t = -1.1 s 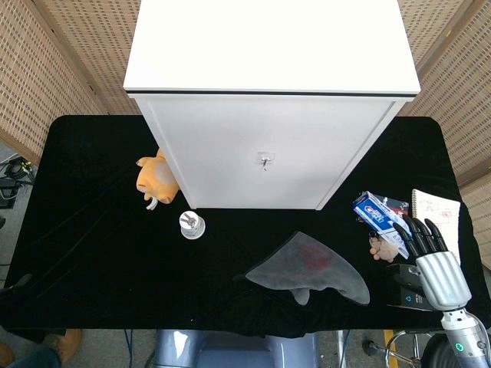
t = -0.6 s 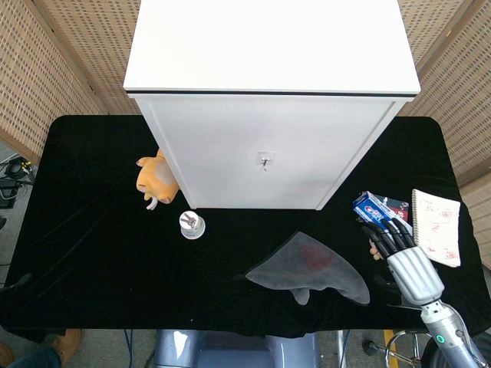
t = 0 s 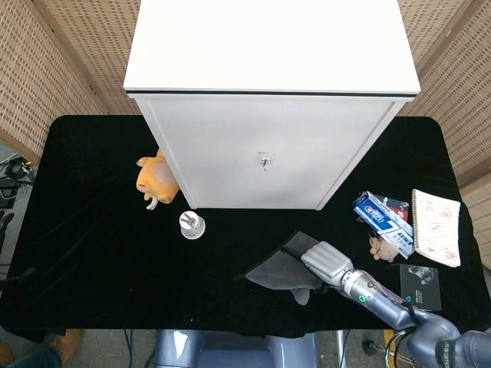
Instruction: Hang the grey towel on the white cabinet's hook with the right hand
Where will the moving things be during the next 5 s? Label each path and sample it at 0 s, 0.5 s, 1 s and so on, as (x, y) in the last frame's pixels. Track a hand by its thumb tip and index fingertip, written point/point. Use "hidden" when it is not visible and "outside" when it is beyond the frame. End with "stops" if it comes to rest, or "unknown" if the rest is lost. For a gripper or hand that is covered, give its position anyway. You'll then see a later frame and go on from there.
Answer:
grey towel: (308, 270) (308, 270) (308, 270) (310, 269) (308, 259) (302, 242) (308, 225) (308, 215) (305, 213) (302, 212) (307, 212)
right robot hand: (316, 291)/(282, 249) (296, 293)/(268, 256) (294, 289)/(273, 261) (292, 282)/(281, 266) (294, 263)/(287, 249) (298, 234)/(292, 221) (303, 215)/(297, 201) (305, 205)/(300, 189) (302, 203)/(297, 188) (298, 202)/(295, 186) (302, 203)/(299, 187)

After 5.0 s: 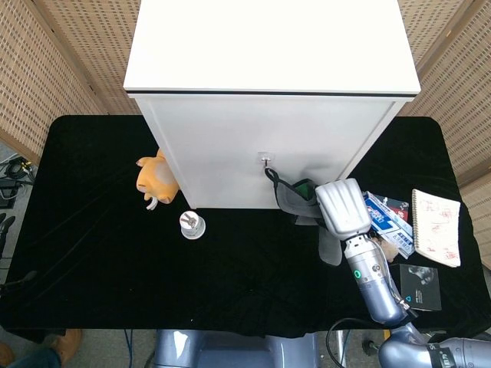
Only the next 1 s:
grey towel: (307, 212) (275, 225) (270, 219)
right robot hand: (302, 203)/(299, 187) (315, 225)/(305, 190) (364, 238)/(355, 193)

